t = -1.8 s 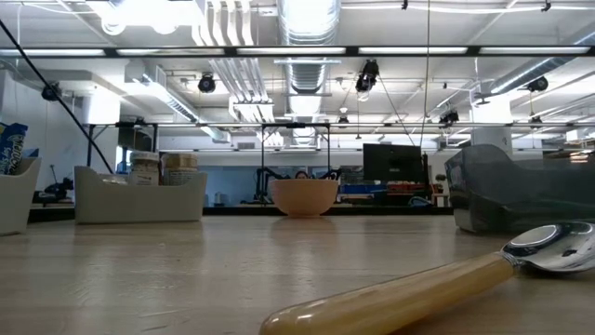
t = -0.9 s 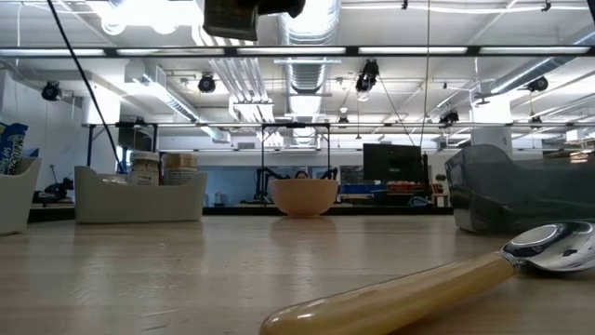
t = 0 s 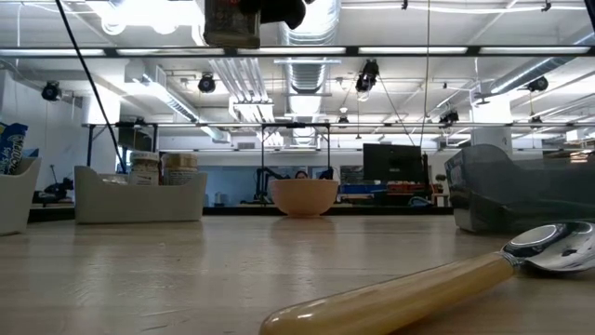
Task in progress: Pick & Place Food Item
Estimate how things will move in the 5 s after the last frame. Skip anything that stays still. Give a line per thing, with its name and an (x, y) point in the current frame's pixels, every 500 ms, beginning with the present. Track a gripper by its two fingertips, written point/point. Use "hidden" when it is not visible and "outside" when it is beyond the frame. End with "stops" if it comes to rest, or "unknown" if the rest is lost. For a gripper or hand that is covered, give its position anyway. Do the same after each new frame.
red and white spice tin: (232, 18) (231, 14) (218, 25) (176, 41) (143, 86) (141, 123) (149, 141) (154, 147) (159, 153) (161, 158) (154, 160)
robot's left gripper: (246, 8)/outside (242, 5)/outside (236, 15)/outside (178, 32)/(186, 22) (131, 87)/(149, 85) (125, 125)/(146, 124) (142, 144)/(162, 143) (154, 157)/(173, 157) (150, 167)/(169, 167) (155, 153)/(172, 153) (144, 158)/(159, 158)
robot's right gripper: (246, 6)/(246, 19) outside/(242, 12) outside/(244, 15) (262, 17)/(272, 36) (308, 56)/(314, 71) (335, 59)/(339, 77) (371, 55)/(373, 75) (391, 49)/(391, 74) (398, 53)/(397, 78) stops

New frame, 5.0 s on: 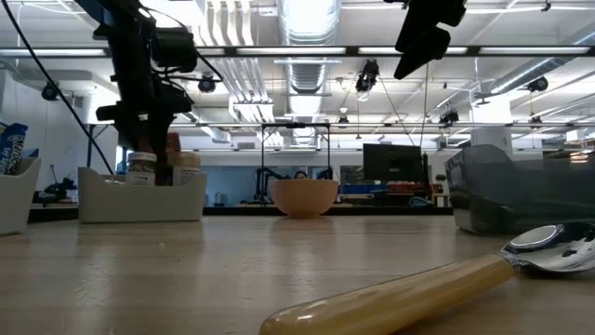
red and white spice tin: (154, 160) (155, 166) (155, 171) (152, 173) (147, 175) (142, 177) (142, 177) (139, 177) (135, 176) (130, 173) (125, 172)
white-lidded spice jar: (140, 184) (137, 184) (135, 183) (131, 183) stops
red-capped spice bottle: (173, 181) (174, 181) (173, 181) (170, 181) (167, 183) (164, 183) (164, 184) (163, 184) (162, 184) stops
robot's left gripper: (144, 158)/(159, 158) (144, 170)/(157, 172) (143, 172)/(156, 174) (134, 173)/(148, 175) (121, 174)/(137, 177) (119, 176)/(137, 180) (119, 176)/(138, 180) (113, 175)/(138, 181) (116, 176)/(130, 179) (112, 152)/(123, 155) (105, 159)/(113, 165)
robot's right gripper: (399, 51)/(397, 77) (401, 49)/(398, 77) (401, 49)/(398, 77) (401, 49)/(399, 77) (403, 53)/(400, 80) (407, 48)/(402, 77) (407, 48)/(402, 77) (407, 48)/(401, 77) (406, 48)/(401, 77) (414, 63)/(405, 91) (421, 57)/(409, 89)

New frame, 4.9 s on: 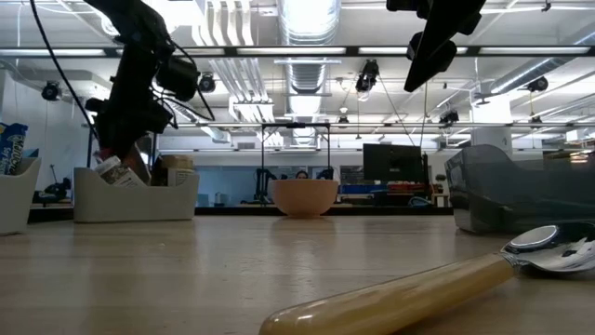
red and white spice tin: (125, 171) (121, 177) (117, 183) (115, 187) stops
red-capped spice bottle: (159, 184) (156, 184) (152, 184) (151, 184) stops
robot's left gripper: (104, 156)/(114, 161) (98, 174)/(102, 182) (97, 170)/(102, 181) (104, 148)/(112, 160) (115, 151)/(134, 155) (133, 155)/(147, 155) (131, 161)/(144, 162) (132, 166)/(144, 169) (128, 135)/(141, 137) (140, 111)/(151, 104) (111, 113)/(121, 114)
robot's right gripper: (420, 58)/(409, 89) (424, 55)/(411, 87) (425, 55)/(411, 87) (426, 56)/(412, 89) (428, 59)/(413, 90) (428, 59)/(413, 90) (428, 58)/(413, 90) (427, 58)/(413, 90) (427, 58)/(413, 90) (422, 55)/(410, 88) (427, 35)/(414, 80)

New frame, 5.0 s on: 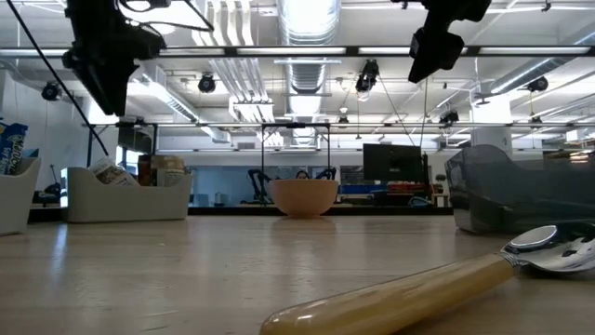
white-lidded spice jar: (122, 185) (122, 185) (122, 185) (122, 185) (122, 186) (122, 186) (124, 173) (121, 172) (118, 175) stops
robot's left gripper: (111, 113)/(121, 114) (88, 135)/(106, 143) (86, 156)/(100, 164) (84, 162)/(100, 170) (91, 169)/(109, 174) (92, 170)/(106, 173) (95, 156)/(108, 158) (91, 151)/(100, 154) (104, 144)/(106, 147) (105, 150)/(104, 155) (108, 151)/(108, 156)
robot's right gripper: (427, 35)/(414, 80) (431, 30)/(412, 76) (431, 30)/(411, 76) (444, 17)/(418, 69) (446, 14)/(418, 67) (452, 7)/(421, 63) (454, 1)/(420, 59) outside/(426, 54) outside/(432, 50) outside/(436, 50) outside/(437, 53)

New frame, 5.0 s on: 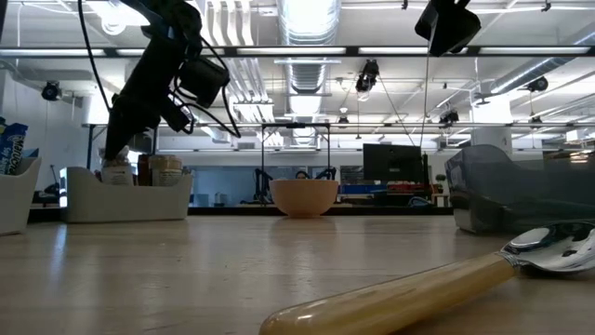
robot's left gripper: (108, 151)/(108, 156) (112, 153)/(112, 158) (113, 152)/(113, 160) (122, 137)/(128, 146) (175, 100)/(189, 86) (174, 80)/(178, 58) (167, 82)/(170, 63) stops
robot's right gripper: outside/(437, 52) outside/(437, 53) outside/(438, 52) outside/(430, 48) outside/(390, 61) outside/(387, 90) outside/(408, 86) outside/(410, 109) outside/(375, 89) outside/(386, 88) outside/(401, 128)

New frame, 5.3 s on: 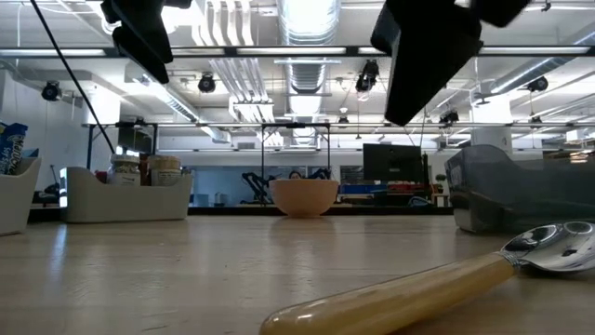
wooden-handled metal spoon: (441, 284) (441, 284) (441, 284) (453, 276) (467, 268) (539, 182) hidden hidden hidden hidden hidden
robot's right gripper: (484, 21)/(401, 121) (536, 216)/(437, 205) (511, 242)/(448, 225) (536, 311)/(461, 274) (502, 292)/(493, 288) (569, 170)/(558, 169) outside outside outside outside outside

